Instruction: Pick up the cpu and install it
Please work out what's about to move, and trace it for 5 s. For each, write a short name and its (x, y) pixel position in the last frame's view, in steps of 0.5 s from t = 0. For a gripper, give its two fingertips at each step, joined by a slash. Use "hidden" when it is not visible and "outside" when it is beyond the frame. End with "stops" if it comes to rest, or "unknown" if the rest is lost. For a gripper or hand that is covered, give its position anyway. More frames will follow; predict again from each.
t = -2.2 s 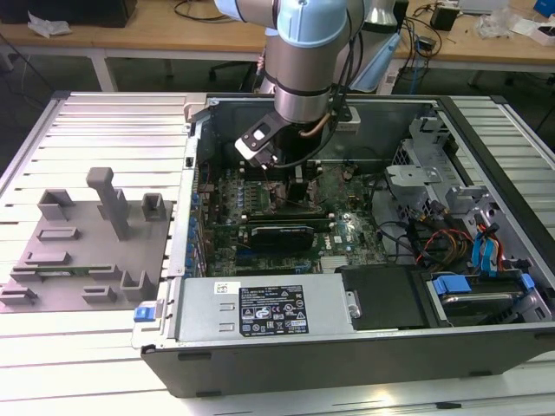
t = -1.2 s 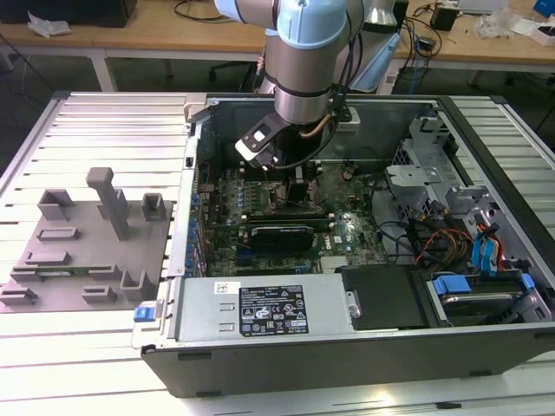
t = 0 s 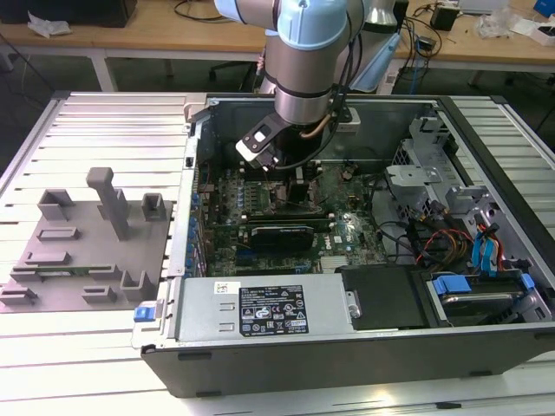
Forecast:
gripper: (291, 207)/(289, 189) (292, 207)/(289, 189) (292, 208)/(289, 189) (292, 209)/(289, 188) (292, 205)/(289, 185) (293, 202)/(290, 181) (293, 202)/(290, 181) (292, 199)/(290, 185) (291, 193)/(291, 192) stops

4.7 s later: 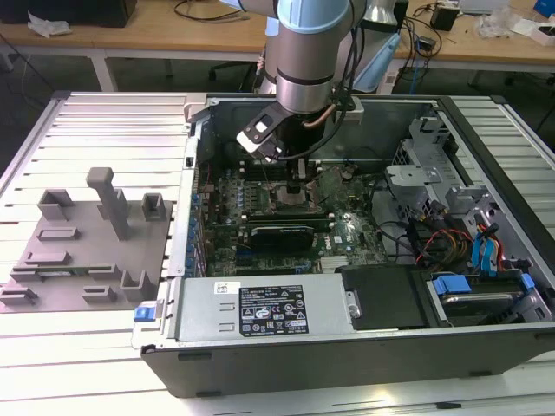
gripper: (293, 193)/(292, 192) (292, 193)/(292, 193) (292, 194)/(292, 194) (292, 195)/(292, 194) (291, 196)/(291, 195) (291, 196)/(291, 196) (291, 197)/(291, 196) (292, 192)/(292, 192) (293, 183)/(293, 183) (294, 178)/(294, 177) (294, 178)/(294, 178)

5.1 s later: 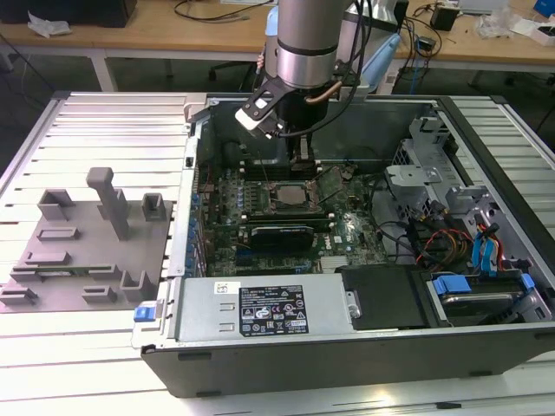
gripper: (294, 178)/(294, 178) (294, 178)/(294, 178) (299, 178)/(298, 177) (308, 178)/(308, 177) (310, 173)/(310, 173) (311, 164)/(311, 163) (313, 157)/(313, 157) (313, 157)/(313, 157) (314, 157)/(314, 157) (321, 157)/(321, 157) (330, 157)/(330, 157)

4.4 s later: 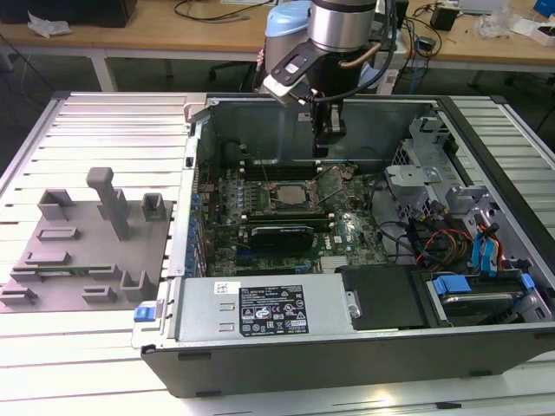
gripper: (319, 157)/(319, 157) (329, 157)/(328, 157) (342, 157)/(342, 157) (351, 158)/(351, 158) (353, 164)/(353, 164) (355, 171)/(355, 171) (353, 175)/(353, 175) (352, 179)/(352, 178) (350, 179)/(350, 178) (344, 178)/(344, 178) (339, 178)/(339, 177)

